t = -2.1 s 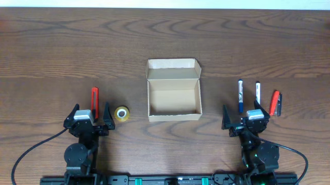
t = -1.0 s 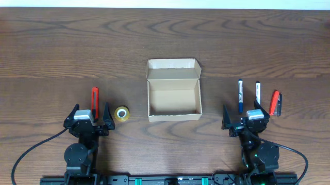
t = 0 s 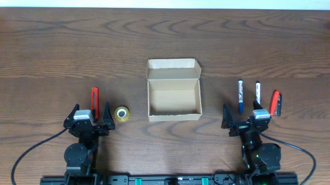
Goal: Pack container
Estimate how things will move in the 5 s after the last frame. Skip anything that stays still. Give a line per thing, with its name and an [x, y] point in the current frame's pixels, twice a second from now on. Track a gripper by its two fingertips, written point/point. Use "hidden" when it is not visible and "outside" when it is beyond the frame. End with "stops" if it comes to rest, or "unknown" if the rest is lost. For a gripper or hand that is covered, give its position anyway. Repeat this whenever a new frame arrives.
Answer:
blue-capped marker: [241, 96] [241, 96] [241, 96] [241, 96] [241, 96] [241, 96] [241, 96] [240, 95] [238, 93] [229, 73] [198, 70]
robot's right gripper: [226, 104]/[253, 102] [239, 85]/[270, 83] [253, 66]/[283, 70] [243, 65]/[268, 69] [230, 89]/[252, 93] [228, 94]/[249, 99] [229, 93]/[250, 97] [233, 93]/[247, 96] [239, 91]/[239, 91] [232, 60]/[232, 60] [188, 80]/[188, 80]

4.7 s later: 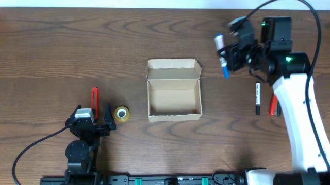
blue-capped marker: [222, 55] [181, 80] [177, 91] [175, 98] [175, 102] stops
robot's right gripper: [217, 54]/[217, 54] [179, 84]/[179, 84] [173, 93]/[173, 93] [172, 100]/[172, 100] [171, 103]/[171, 98] [188, 48]/[196, 34] [268, 44]/[297, 51] [254, 77]/[278, 85] [247, 92]/[269, 100] [245, 96]/[267, 100] [245, 95]/[267, 98]

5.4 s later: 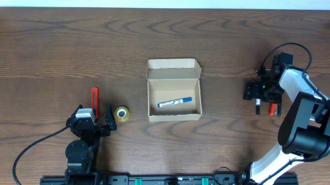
black-capped marker: [258, 98] [256, 96] [239, 77] [215, 56] [198, 75] [181, 94] [172, 106] [170, 114] stops
robot's right gripper: [246, 98]/[265, 100] [255, 97]/[255, 97] [245, 85]/[245, 85] [195, 61]/[195, 61] [173, 88]/[173, 88] [174, 99]/[174, 99] [176, 106]/[175, 99] [179, 72]/[183, 58] [279, 55]/[311, 60] [271, 87]/[294, 99] [261, 96]/[284, 107]

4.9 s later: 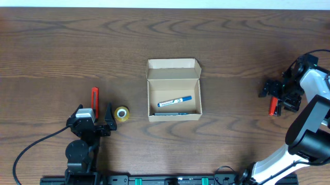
blue-capped marker: [174, 101] [174, 101] [174, 101] [174, 101] [174, 101] [174, 101] [174, 101] [174, 101] [174, 100] [174, 99] [173, 93]
red stapler: [275, 103] [275, 103] [274, 103] [271, 102] [263, 98] [235, 66] [208, 68] [185, 87] [175, 98] [176, 103] [177, 101]
robot's right gripper: [262, 96]/[284, 107] [261, 96]/[283, 106] [259, 98]/[280, 107] [267, 102]/[273, 105] [265, 101]/[266, 102] [239, 57]/[240, 57] [186, 83]/[186, 81] [177, 93]/[177, 91] [177, 102]/[176, 101] [177, 105]/[175, 98] [175, 92]/[175, 78]

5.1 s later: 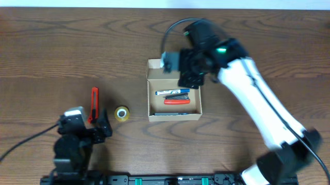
yellowish tape roll: [122, 114] [122, 114] [122, 114] [122, 114] [122, 114] [122, 114] [122, 114] [121, 114] [120, 115] [124, 116] [128, 117]
robot's left gripper: [76, 111]/[104, 109] [77, 85]/[107, 88] [98, 90]/[123, 90] [110, 104]/[134, 107] [116, 109]/[140, 114] [119, 106]/[143, 110] [123, 107]/[146, 112] [125, 110]/[147, 114] [124, 116]/[146, 121] [128, 117]/[145, 120] [136, 118]/[137, 118]
robot's right gripper: [181, 82]/[184, 60] [248, 47]/[278, 30] [272, 45]/[305, 36] [270, 46]/[302, 39] [266, 49]/[296, 42] stops

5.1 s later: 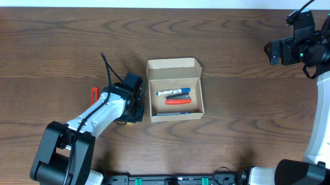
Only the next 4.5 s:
yellowish tape roll: [129, 117] [152, 93] [171, 85] [176, 101] hidden [171, 103] stops
robot's left gripper: [135, 118]/[136, 118] [146, 67]/[147, 68] [182, 91]/[182, 92] [181, 104]/[181, 105] [177, 108]/[178, 115] [172, 93]/[175, 106] [121, 53]/[141, 74] [48, 60]/[79, 61] [72, 91]/[98, 90] [86, 105]/[108, 102]

